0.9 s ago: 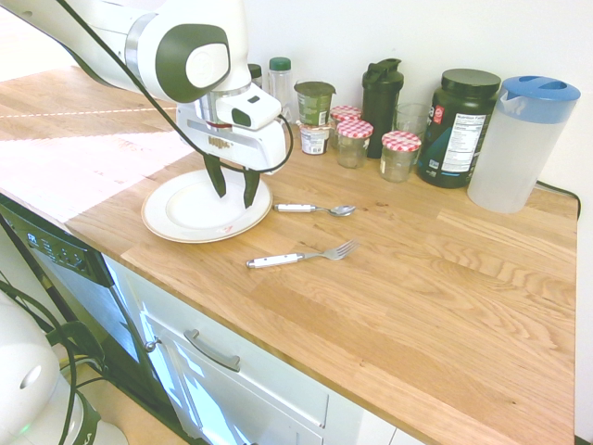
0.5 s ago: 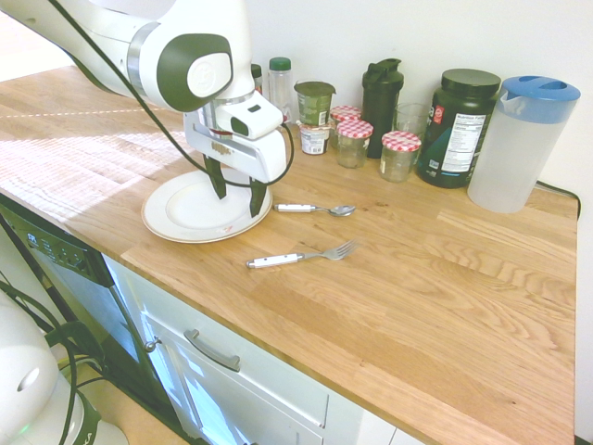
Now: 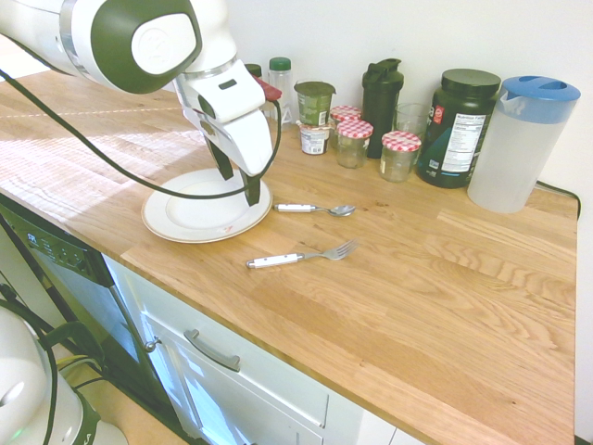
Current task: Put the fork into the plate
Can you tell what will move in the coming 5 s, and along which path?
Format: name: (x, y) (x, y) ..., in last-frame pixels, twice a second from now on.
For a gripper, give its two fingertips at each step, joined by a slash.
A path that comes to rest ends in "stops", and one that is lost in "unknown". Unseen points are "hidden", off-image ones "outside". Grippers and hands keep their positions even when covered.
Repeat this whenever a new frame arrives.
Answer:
metal fork with white handle: (301, 256) (301, 256) (301, 256) (302, 255) (301, 252) (297, 247) (295, 241) (293, 215) (258, 187) (186, 183) (179, 193)
robot gripper: (228, 178)/(253, 205) (251, 201)/(273, 234) (260, 222)/(281, 254) (266, 235)/(284, 264) (271, 241)/(283, 261) (274, 246)/(281, 257) (276, 245)/(281, 252) (274, 221)/(279, 227) (240, 193)/(244, 200) (170, 190)/(173, 195) (164, 199)/(167, 205)

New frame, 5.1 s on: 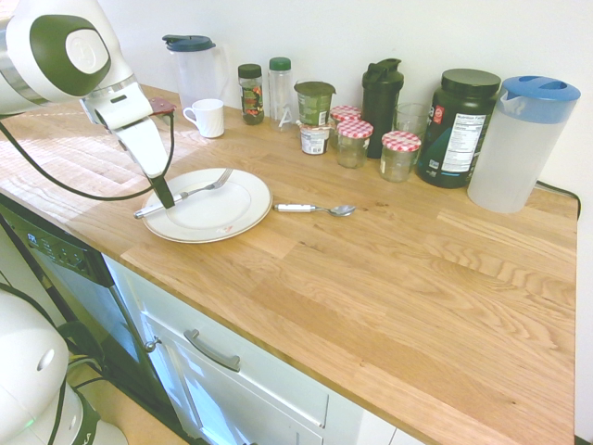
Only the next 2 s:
metal fork with white handle: (182, 196) (193, 198) (198, 207) (200, 211) (203, 215)
robot gripper: (166, 201)/(170, 208) (176, 204)/(180, 210) (180, 211)/(184, 218) (185, 214)/(188, 220) (189, 215)/(193, 221)

